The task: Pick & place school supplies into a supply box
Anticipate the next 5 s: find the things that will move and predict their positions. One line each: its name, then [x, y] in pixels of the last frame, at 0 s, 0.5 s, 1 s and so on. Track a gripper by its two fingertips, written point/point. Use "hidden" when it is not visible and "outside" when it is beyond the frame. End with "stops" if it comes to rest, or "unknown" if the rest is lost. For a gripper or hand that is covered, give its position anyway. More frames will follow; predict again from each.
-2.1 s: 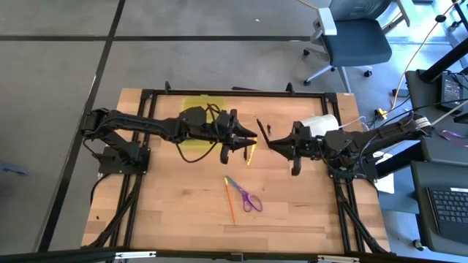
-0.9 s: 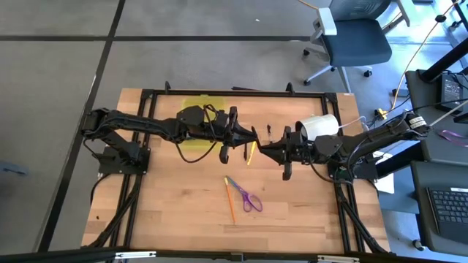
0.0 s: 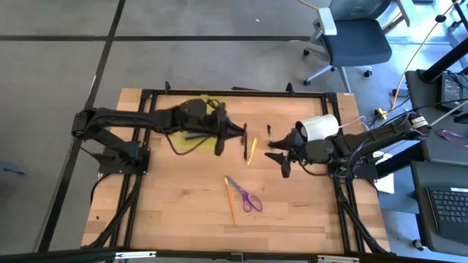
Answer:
black pen: [244, 134] [210, 129] [199, 134] stops
clear pen with black cap: [270, 137] [270, 137] [270, 137] [270, 137] [270, 137] [268, 138] [266, 138] [263, 134] [251, 128] [250, 133] [251, 135]
robot's left gripper: [245, 131]/[245, 132] [214, 127]/[214, 127] [204, 132]/[205, 132] [200, 136]/[200, 137] [200, 136]/[200, 137] [200, 137]/[201, 139] [201, 132]/[202, 136] [225, 129]/[224, 134] [238, 137]/[236, 142] [253, 137]/[252, 143] [253, 140]/[250, 145]
robot's right gripper: [265, 154]/[268, 145] [270, 143]/[275, 138] [265, 143]/[271, 138] [266, 144]/[273, 140] [268, 146]/[275, 143] [271, 146]/[274, 145] [272, 146]/[273, 146] [268, 143]/[269, 142] [253, 137]/[254, 136] [254, 146]/[254, 143] [255, 144]/[255, 142]

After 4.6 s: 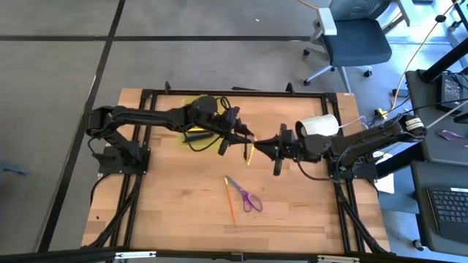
clear pen with black cap: [250, 134] [251, 135] [252, 136] [252, 135] [250, 134] [233, 130] [210, 128] [204, 131] stops
robot's left gripper: [253, 136]/[252, 142] [253, 140]/[250, 145] [255, 134]/[253, 140] [254, 135]/[254, 137] [254, 135]/[254, 136] [238, 129]/[238, 130] [210, 125]/[211, 126] [201, 129]/[202, 130] [197, 136]/[197, 137] [197, 137]/[198, 140] [200, 131]/[201, 134]
robot's right gripper: [254, 146]/[255, 143] [255, 144]/[255, 142] [255, 144]/[255, 141] [255, 144]/[255, 141] [254, 150]/[256, 145] [259, 156]/[262, 149] [259, 150]/[262, 145] stops

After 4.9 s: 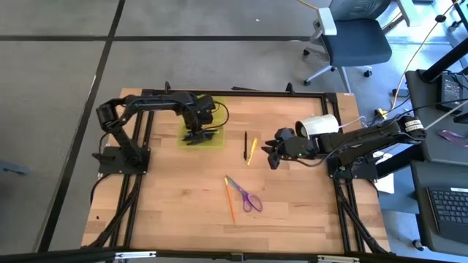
robot's left gripper: [198, 134]/[199, 137] [209, 125]/[211, 128] [239, 133]/[240, 136] [249, 145]/[251, 151] [266, 147]/[267, 155] [255, 134]/[261, 141] [252, 130]/[259, 135] [246, 132]/[253, 137] [244, 134]/[251, 139] [243, 135]/[250, 141] [245, 139]/[251, 145]
robot's right gripper: [262, 148]/[265, 144] [257, 151]/[261, 146] [269, 160]/[273, 156] [275, 162]/[279, 157] [280, 166]/[283, 160] stops

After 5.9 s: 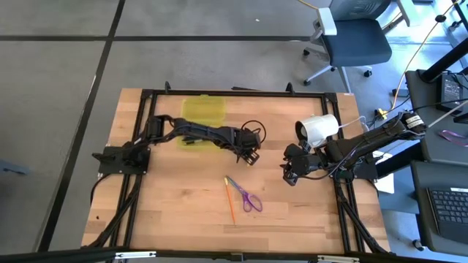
black pen: hidden hidden hidden hidden hidden hidden [244, 133] [227, 123] [211, 129] [204, 133] [204, 134]
robot's left gripper: [240, 152]/[245, 156] [239, 157]/[244, 161] [240, 155]/[242, 157] [241, 154]/[242, 155] [240, 154]/[242, 155] [243, 150]/[243, 151] [232, 138]/[233, 140] [212, 125]/[213, 127] [199, 134]/[200, 136] [193, 135]/[194, 137] [193, 135]/[193, 137]
robot's right gripper: [281, 166]/[284, 160] [280, 166]/[284, 160] [280, 166]/[284, 160] [281, 166]/[284, 160] [281, 166]/[284, 160] [281, 166]/[284, 160] [280, 166]/[283, 160] [274, 161]/[278, 156] [271, 156]/[275, 151] stops

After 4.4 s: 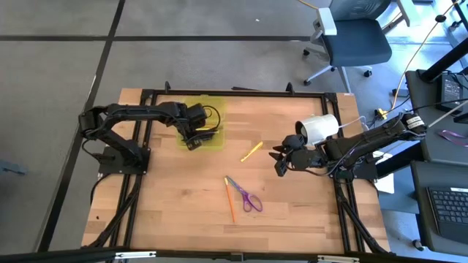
robot's left gripper: [194, 135]/[195, 137] [193, 135]/[193, 137] [193, 135]/[193, 137] [193, 134]/[193, 138] [194, 128]/[196, 135] [228, 128]/[230, 135] [251, 137]/[254, 144] [256, 138]/[258, 144] [255, 134]/[261, 143] [254, 140]/[260, 147] [252, 145]/[257, 151]
robot's right gripper: [269, 153]/[273, 149] [269, 153]/[273, 149] [269, 154]/[273, 149] [269, 154]/[273, 149] [269, 157]/[273, 151] [271, 165]/[274, 158] [277, 169]/[279, 162] [284, 170]/[286, 163] stops

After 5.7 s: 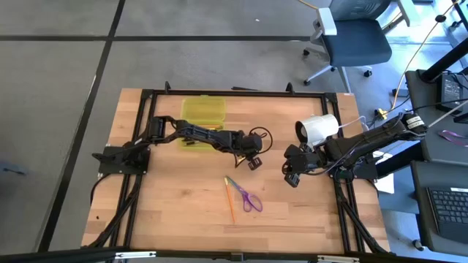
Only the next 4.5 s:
yellow pen: [248, 153] [238, 146] [217, 134] [207, 129] stops
robot's left gripper: [254, 152]/[255, 153] [246, 146]/[246, 148] [217, 127]/[218, 129] [207, 125]/[208, 127] [207, 132]/[207, 133] [206, 131]/[206, 133] [206, 126]/[206, 131] [219, 138]/[216, 147] [220, 158]/[215, 170] [220, 162]/[214, 172]
robot's right gripper: [283, 170]/[286, 164] [284, 170]/[287, 164] [278, 160]/[281, 155] [272, 156]/[276, 150] stops

